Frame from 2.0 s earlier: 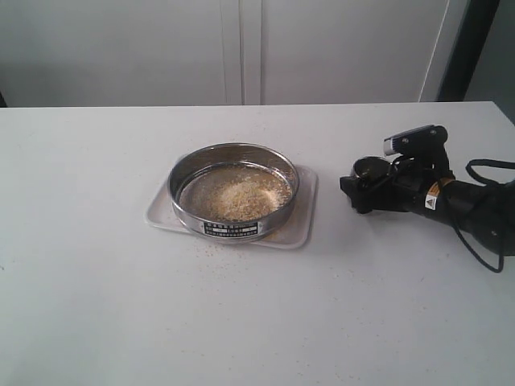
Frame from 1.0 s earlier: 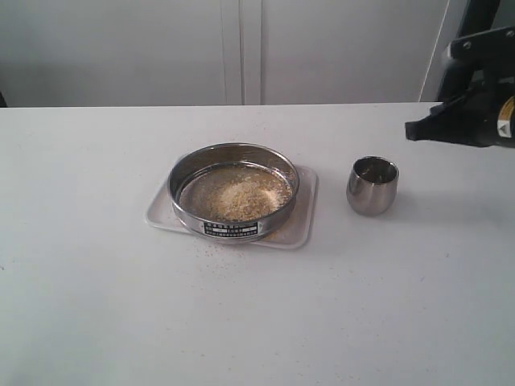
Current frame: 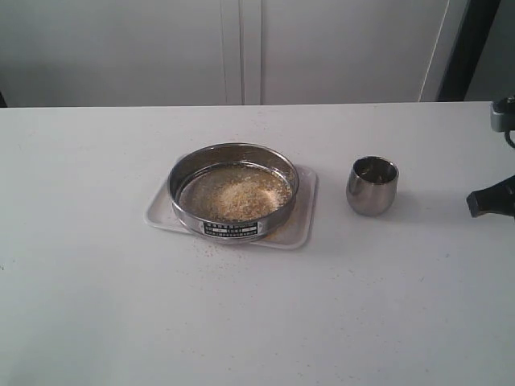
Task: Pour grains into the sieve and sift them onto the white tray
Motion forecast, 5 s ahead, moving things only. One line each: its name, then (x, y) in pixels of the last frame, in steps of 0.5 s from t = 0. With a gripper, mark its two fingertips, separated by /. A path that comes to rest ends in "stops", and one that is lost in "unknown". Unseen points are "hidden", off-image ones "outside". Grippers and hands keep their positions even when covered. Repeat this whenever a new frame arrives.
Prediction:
robot's left gripper: outside outside outside outside outside (115, 151)/(118, 151) (150, 148)/(154, 148) (156, 150)/(189, 151) (167, 162)/(199, 166) (166, 169)/(196, 174) (178, 177)/(186, 178)
robot's right gripper: outside (513, 200)/(513, 200) outside stops

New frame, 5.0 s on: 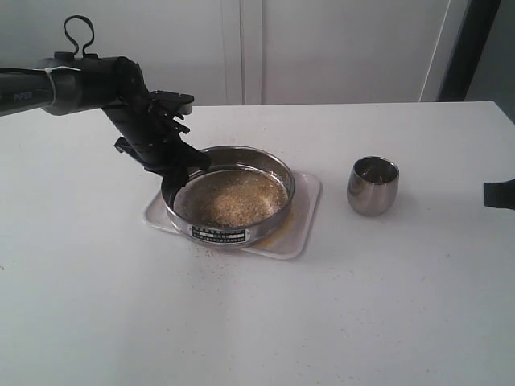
round metal sieve: (229, 196) (225, 199) (220, 179) (232, 172) (188, 183) (207, 174) (225, 165) (233, 166) (230, 170) (196, 177) (215, 164)
robot's left gripper: (178, 177)/(186, 178) (176, 178)/(182, 178) (169, 165)/(175, 165) (184, 160)/(190, 159) (142, 164)/(148, 164) (200, 153)/(206, 153) (112, 147)/(118, 148) (183, 144)/(189, 144) (154, 148)/(160, 148) (128, 153)/(134, 153) (148, 142)/(154, 142)

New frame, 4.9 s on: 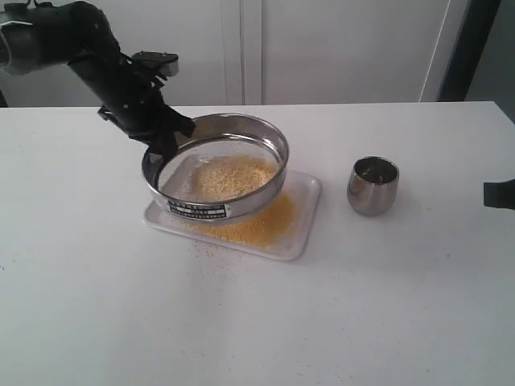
round metal sieve: (216, 168) (213, 147) (210, 163) (204, 185) (203, 192) (205, 188) (208, 184) (224, 182) (227, 184) (219, 179) (213, 174)
robot's left gripper: (167, 146)/(173, 146) (170, 138)/(176, 137) (173, 157)/(178, 158) (174, 160)/(180, 160) (144, 154)/(150, 154) (178, 162)/(184, 163) (160, 155)/(165, 156) (160, 148)/(166, 148) (152, 140)/(158, 140) (167, 146)/(172, 147) (175, 147)/(181, 147)

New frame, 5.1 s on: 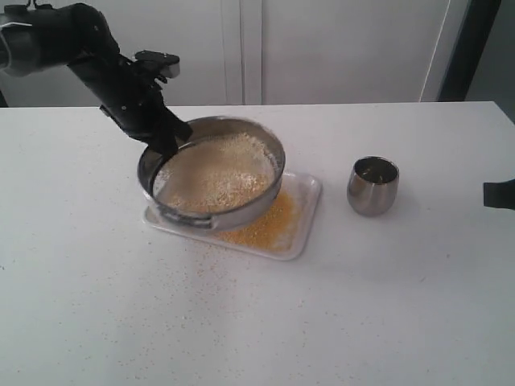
round metal sieve: (212, 174) (222, 175) (206, 199) (200, 199) (206, 193) (220, 185) (227, 181) (225, 187) (228, 190) (226, 179) (231, 167)
robot's left gripper: (173, 149)/(179, 150) (180, 150)/(185, 151) (178, 148)/(184, 149) (173, 154)/(179, 154) (177, 154)/(182, 156) (189, 151)/(195, 153) (197, 152)/(202, 152) (176, 153)/(181, 154) (190, 152)/(196, 152) (176, 158)/(182, 159) (181, 140)/(187, 142)

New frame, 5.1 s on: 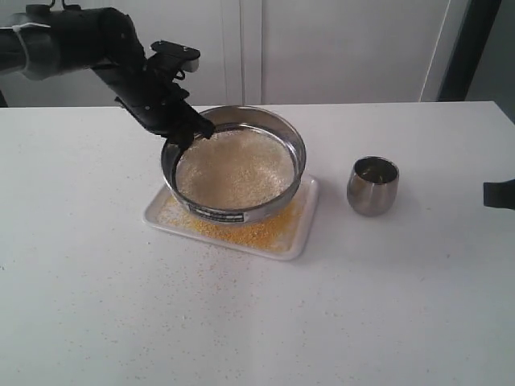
round metal sieve: (233, 165) (236, 149) (219, 172) (232, 168) (228, 179) (198, 196) (174, 232) (146, 276) (129, 296) (133, 287) (138, 289)
robot's left gripper: (187, 135)/(193, 136) (188, 116)/(194, 117) (184, 134)/(190, 136) (181, 147)/(187, 149) (184, 153)/(190, 154) (154, 153)/(160, 154) (129, 201)/(135, 203) (93, 240)/(101, 241) (76, 261)/(83, 262) (80, 259)/(87, 259) (58, 264)/(113, 266)

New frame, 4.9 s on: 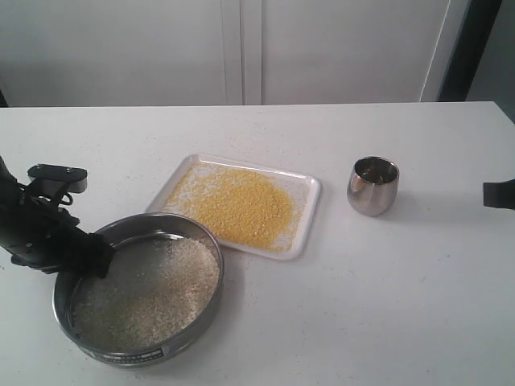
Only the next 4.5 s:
robot's left gripper: (61, 263)/(110, 265) (56, 267)/(112, 269) (51, 245)/(107, 247) (51, 255)/(54, 255) (26, 253)/(29, 253) outside outside outside outside outside

